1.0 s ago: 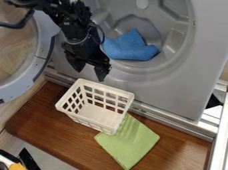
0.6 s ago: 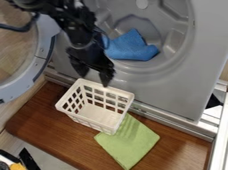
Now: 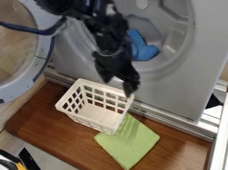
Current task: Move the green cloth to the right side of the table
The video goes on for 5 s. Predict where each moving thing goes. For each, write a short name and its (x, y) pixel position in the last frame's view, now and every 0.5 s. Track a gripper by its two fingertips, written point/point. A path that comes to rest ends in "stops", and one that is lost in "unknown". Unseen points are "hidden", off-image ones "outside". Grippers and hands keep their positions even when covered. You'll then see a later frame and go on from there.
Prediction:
green cloth: (127, 140) (127, 140) (126, 140) (126, 139) (125, 139) (130, 140) (135, 140) (144, 142) (155, 144) (163, 145) (167, 149)
white plastic basket: (95, 106) (95, 106) (92, 105) (90, 105) (87, 104) (85, 103) (84, 103) stops
black robot gripper: (106, 83)/(128, 97) (130, 95)/(149, 113) (127, 107)/(145, 125) (124, 119)/(142, 137) (122, 131)/(139, 148) (125, 133)/(142, 151) (128, 135)/(145, 153) (138, 138)/(154, 156) (151, 140)/(167, 160) (158, 141)/(174, 162) (163, 139)/(178, 161)

